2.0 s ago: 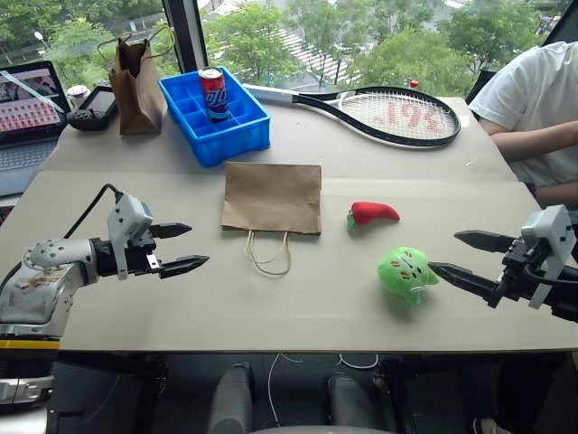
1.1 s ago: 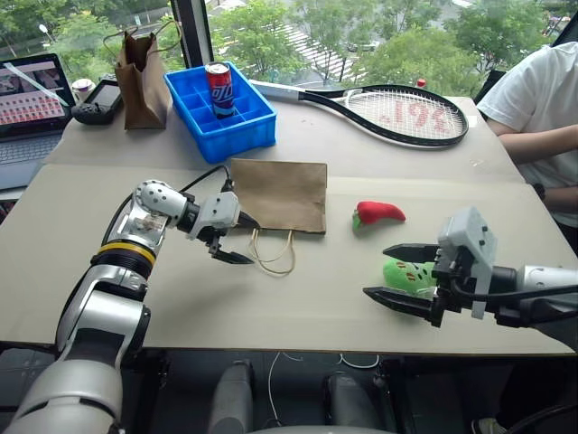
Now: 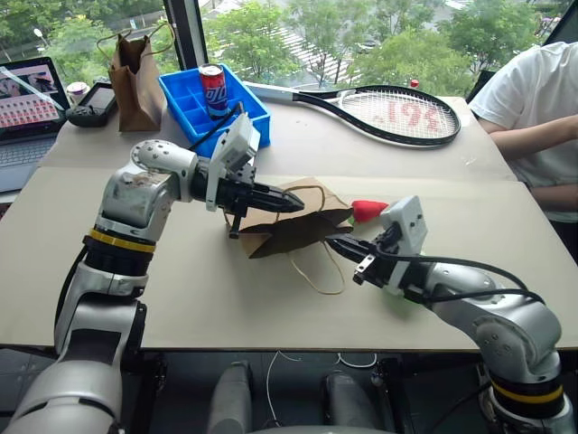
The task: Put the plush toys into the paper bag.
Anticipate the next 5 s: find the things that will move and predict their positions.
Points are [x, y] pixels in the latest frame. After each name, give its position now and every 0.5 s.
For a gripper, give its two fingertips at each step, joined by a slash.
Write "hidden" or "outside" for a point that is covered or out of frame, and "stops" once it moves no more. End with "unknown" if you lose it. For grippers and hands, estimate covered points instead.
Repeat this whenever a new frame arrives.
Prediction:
brown paper bag: [286, 217] [282, 222] [272, 211] [271, 217] [272, 224] [288, 221] [292, 224] [276, 209] [242, 176] [269, 229] [256, 219]
green plush toy: [406, 274] [406, 274] [406, 274] [406, 274] [406, 274] [406, 274] [410, 274] [439, 256] [431, 241] [437, 214] [360, 234]
left gripper: [303, 203]/[304, 207] [309, 186]/[309, 189] [304, 97]/[304, 101] [312, 128]/[312, 133] [313, 172]/[313, 176] [318, 168]/[318, 172] [324, 145]/[324, 150] [289, 120]/[289, 123] [279, 121]/[278, 126] [324, 177]/[324, 182] [348, 167]/[348, 171]
right gripper: [327, 236]/[325, 240] [302, 233]/[300, 237] [291, 248]/[289, 254] [298, 244]/[296, 248] [337, 209]/[316, 226] [452, 220]/[419, 226] [420, 267]/[402, 275] [444, 248]/[441, 253] [439, 237]/[434, 242] [446, 208]/[443, 213] [366, 225]/[363, 233]

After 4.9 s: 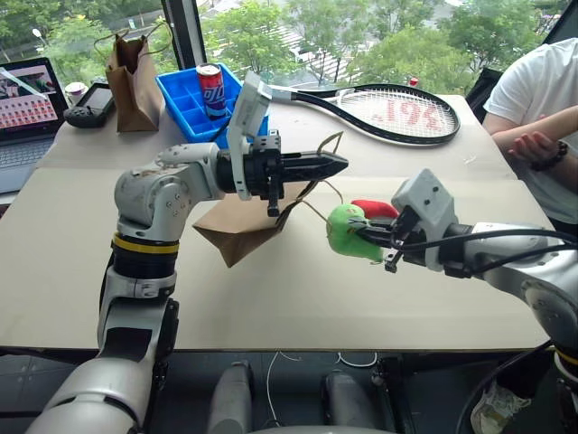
brown paper bag: [254, 217] [273, 233] [279, 239] [273, 237] [269, 233] [270, 230] [267, 231] [268, 229] [265, 224] [258, 222] [259, 226]
green plush toy: [353, 232] [404, 243] [391, 247] [329, 250] hidden [281, 243] [279, 244] [279, 241] [275, 238] hidden hidden
red chili pepper plush toy: [371, 214] [371, 214] [371, 214] [371, 214] [371, 214] [371, 214] [364, 213] [353, 220] [292, 231] [283, 233] [283, 238]
left gripper: [348, 161]/[348, 165] [348, 207]/[348, 212] [346, 219]/[346, 223] [340, 202]/[341, 206] [330, 180]/[331, 184] [310, 184]/[311, 187] [309, 182]/[310, 186] [309, 170]/[310, 174] [313, 164]/[314, 167] stops
right gripper: [359, 224]/[356, 231] [410, 233]/[407, 241] [397, 239]/[394, 247] [334, 243]/[330, 251] [275, 239]/[269, 247] [345, 229]/[324, 246] [373, 198]/[355, 204] [359, 212]/[351, 216] [292, 221]/[285, 227] [287, 220]/[277, 229] [312, 226]/[288, 246]

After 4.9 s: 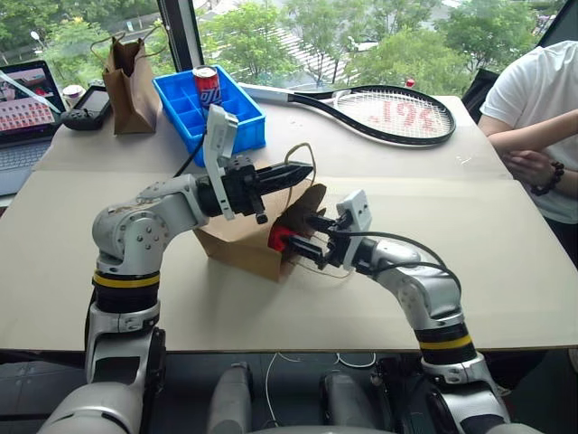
brown paper bag: [259, 226] [259, 226] [260, 224] [296, 210] [289, 212] [280, 214] [277, 214] [275, 213] [280, 213] [282, 213] [299, 225]
green plush toy: hidden hidden hidden [310, 204] [294, 218] [284, 225] [280, 225] [278, 224] hidden hidden hidden
red chili pepper plush toy: [283, 238] [285, 239] [288, 236] [298, 192] [294, 190] [290, 196] [284, 198] [279, 199] [283, 196] [288, 194] [303, 209]
left gripper: [312, 165]/[313, 169] [314, 169]/[315, 173] [311, 170]/[312, 174] [277, 134]/[278, 137] [269, 125]/[270, 128] [258, 138]/[260, 148] [229, 176]/[235, 203] [229, 204]/[246, 239] [254, 209]/[276, 241] [262, 212]/[271, 224] [270, 217]/[274, 223]
right gripper: [306, 219]/[282, 237] [335, 256]/[315, 283] [335, 258]/[328, 267] [336, 160]/[333, 164] [334, 153]/[331, 158] [339, 169]/[335, 177] [356, 183]/[347, 200] [338, 208]/[332, 218] [297, 216]/[295, 218] [286, 214]/[284, 217] [336, 222]/[335, 224]

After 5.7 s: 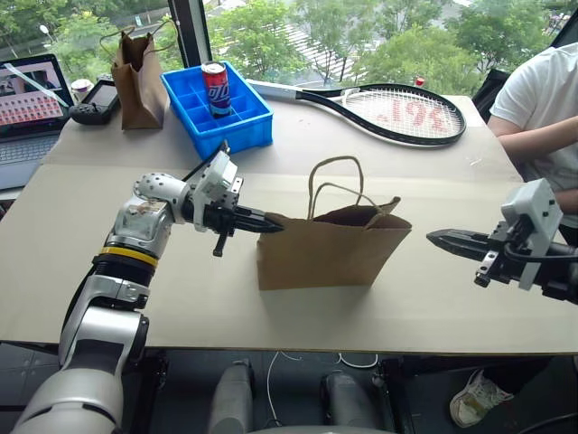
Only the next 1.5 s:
left gripper: [283, 225]/[284, 229] [283, 226]/[284, 230] [281, 231]/[282, 235] [266, 217]/[268, 244]

